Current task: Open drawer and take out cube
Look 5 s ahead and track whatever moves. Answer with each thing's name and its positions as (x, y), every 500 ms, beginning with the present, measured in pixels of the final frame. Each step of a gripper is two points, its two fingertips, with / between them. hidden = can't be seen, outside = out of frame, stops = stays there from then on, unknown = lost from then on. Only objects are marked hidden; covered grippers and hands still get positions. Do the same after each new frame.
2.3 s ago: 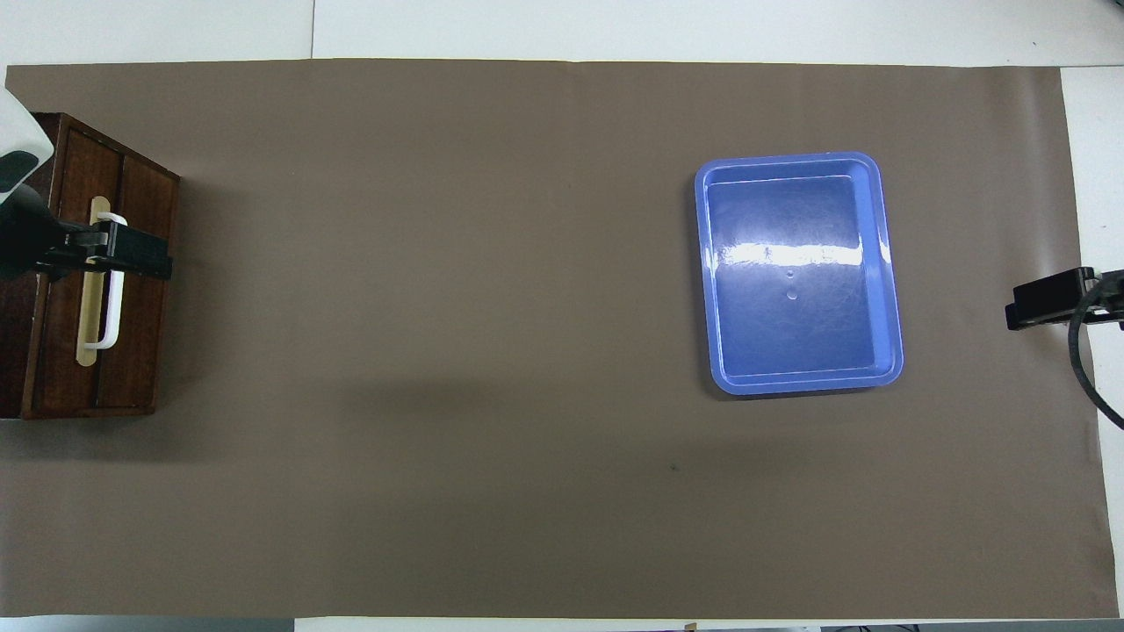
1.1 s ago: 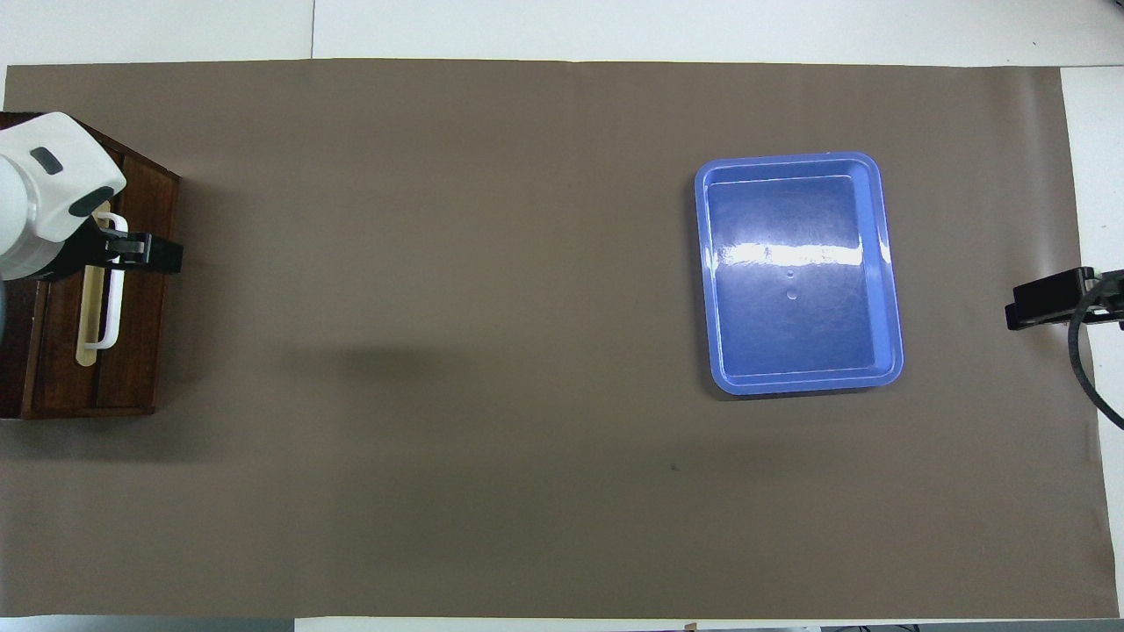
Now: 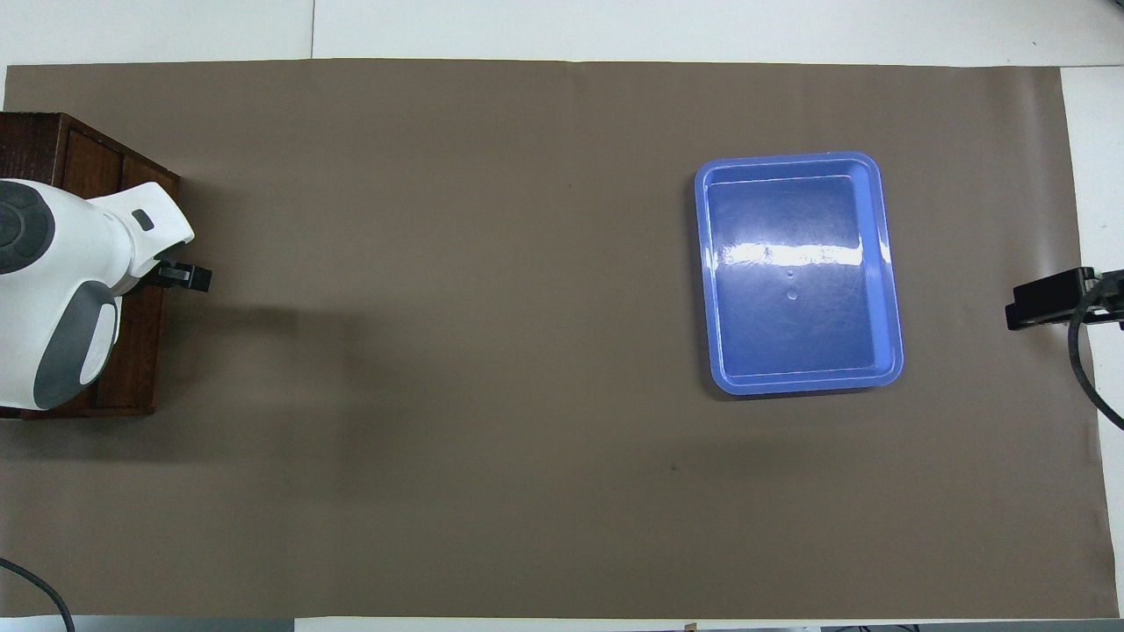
wooden drawer with white handle: (77, 270) (93, 270) (127, 270) (139, 270) stops
yellow cube: hidden hidden (112, 272) (132, 272) (132, 272) (132, 272) (132, 272) (132, 272) (132, 271) (129, 258) (174, 241)
robot's left gripper: (187, 274)/(108, 259) (222, 259)/(145, 256) (321, 260)/(248, 262) (319, 250)/(244, 259) (220, 177)/(149, 222) (98, 180)/(65, 251) (91, 211)/(84, 283) (102, 222)/(95, 293) (110, 232)/(103, 296) (101, 233)/(97, 276) (119, 203)/(117, 252)
robot's right gripper: (1122, 317)/(1016, 317) (1122, 317)/(1016, 317) (1122, 317)/(1017, 317) (1122, 318)/(1017, 317) (1122, 318)/(1017, 317) (1122, 318)/(1017, 317) (1121, 318)/(1016, 317) (1104, 318)/(1000, 326) (1051, 305)/(958, 345) (994, 261)/(937, 342) (896, 265)/(881, 363)

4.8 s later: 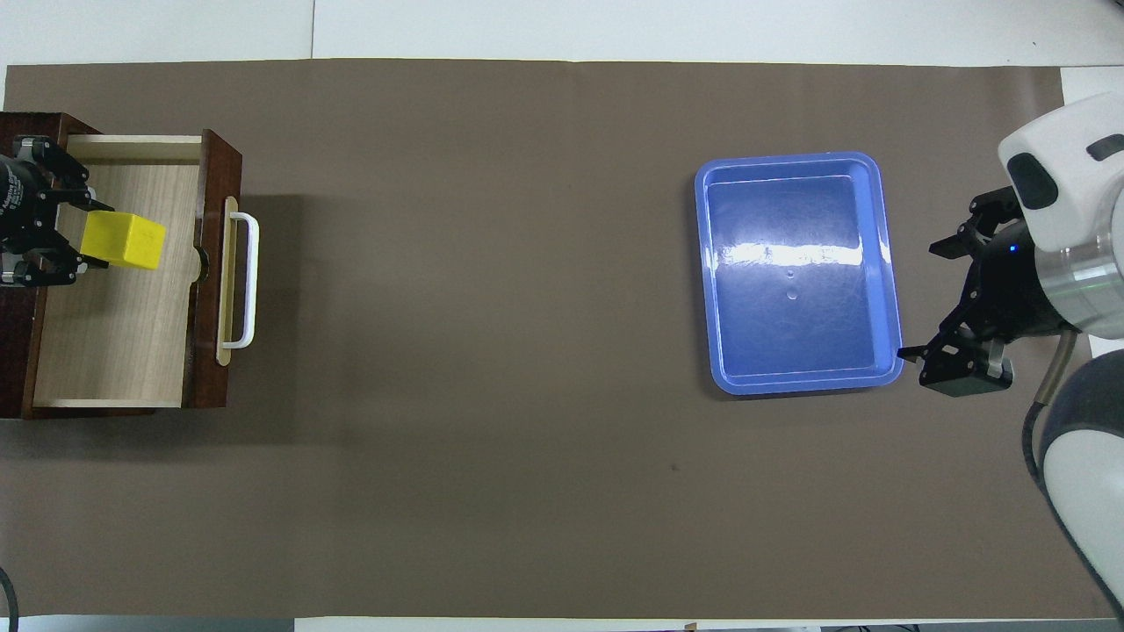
yellow cube: (123, 241) (279, 242) (383, 273) (433, 294) (462, 301) (471, 306) (477, 309) (483, 309) (487, 311) stops
robot's left gripper: (100, 210)/(94, 257) (243, 213)/(252, 260) (355, 249)/(368, 297) (401, 273)/(415, 320) (431, 280)/(445, 326) (440, 285)/(454, 330) (447, 289)/(460, 335) (451, 289)/(465, 334) (456, 291)/(470, 336) (457, 292)/(471, 337) (463, 297)/(476, 342)
robot's right gripper: (936, 255)/(909, 351) (828, 282)/(829, 382) (740, 291)/(758, 389) (659, 324)/(683, 417) (597, 329)/(616, 414) (562, 329)/(576, 411) (556, 317)/(567, 396) (545, 307)/(556, 385) (526, 297)/(537, 376) (508, 289)/(519, 367) (505, 280)/(516, 358)

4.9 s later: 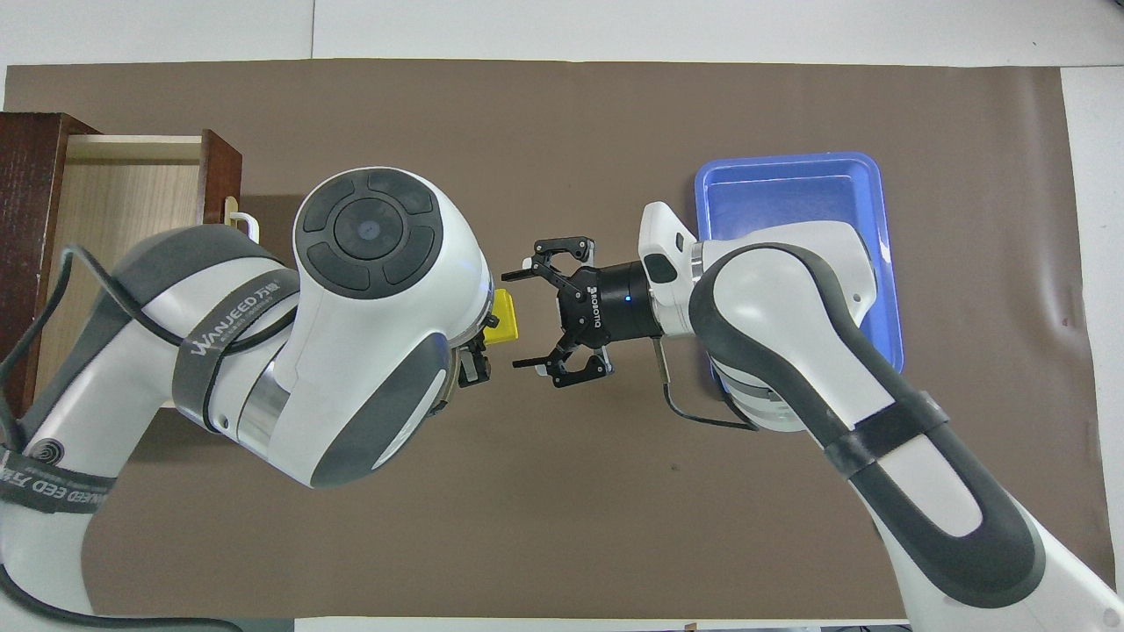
wooden drawer with white handle: (139, 270) (139, 270) (139, 270) (139, 270) (139, 270) (139, 270) (112, 274) (81, 270) stops
yellow cube: (492, 316) (495, 318) (495, 318) (493, 317) (508, 310) (609, 274) (706, 253) (749, 250) stops
robot's left gripper: (461, 296)/(474, 341) (464, 298)/(477, 343) (465, 298)/(477, 344) (461, 295)/(476, 349) (376, 250)/(391, 328) (273, 251)/(275, 323) (177, 238)/(170, 310) (77, 243)/(72, 316) (111, 219)/(65, 293) (188, 256)/(99, 294) (213, 284)/(116, 294)
robot's right gripper: (505, 280)/(516, 359) (498, 283)/(509, 361) (487, 297)/(494, 350) (484, 300)/(489, 346) (492, 289)/(497, 335) (600, 244)/(603, 289) (706, 238)/(704, 278) (746, 233)/(742, 270) (744, 239)/(742, 276) (746, 231)/(746, 267) (746, 228)/(746, 265)

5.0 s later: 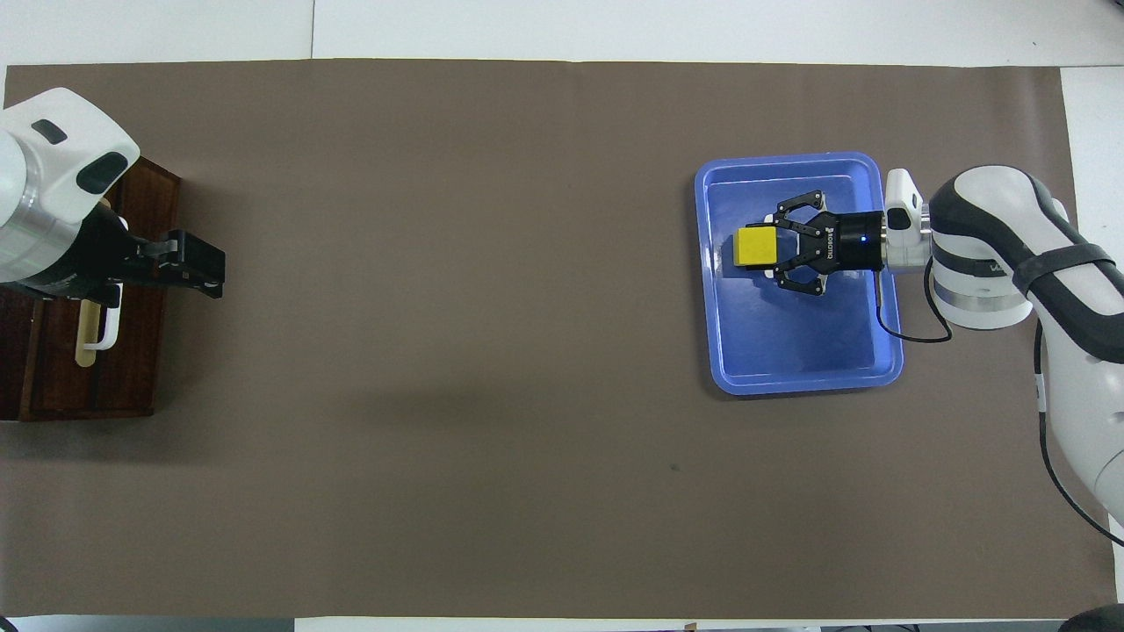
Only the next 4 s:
robot's left gripper: (211, 284)/(114, 294) (239, 316)/(142, 320) (217, 305)/(118, 307) (205, 301)/(105, 303) (202, 307)/(102, 309) (200, 306)/(100, 308) (190, 295)/(90, 299) (163, 295)/(64, 293) (163, 294)/(64, 291)
robot's right gripper: (746, 228)/(746, 265) (750, 216)/(750, 276) (765, 209)/(766, 272) (785, 191)/(780, 261) (883, 194)/(856, 268) (1026, 280)/(955, 331) (1084, 346)/(981, 350) outside/(1015, 326) outside/(1031, 322)

